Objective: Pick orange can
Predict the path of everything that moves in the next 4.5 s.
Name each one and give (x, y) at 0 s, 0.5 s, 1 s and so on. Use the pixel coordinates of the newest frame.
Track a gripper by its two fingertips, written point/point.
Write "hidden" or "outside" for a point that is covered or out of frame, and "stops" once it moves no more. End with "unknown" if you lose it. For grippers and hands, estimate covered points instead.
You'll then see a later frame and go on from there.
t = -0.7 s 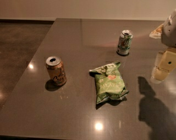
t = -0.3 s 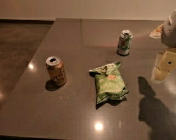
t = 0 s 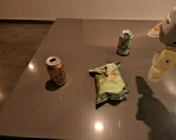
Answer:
robot gripper: (152, 80)/(148, 34) (137, 77)/(135, 33) (118, 77)/(118, 35) (97, 79)/(99, 38) (80, 80)/(84, 41) (67, 82)/(71, 43) (61, 81)/(66, 45) (56, 81)/(61, 47) (55, 77)/(57, 54) (54, 74)/(56, 60)

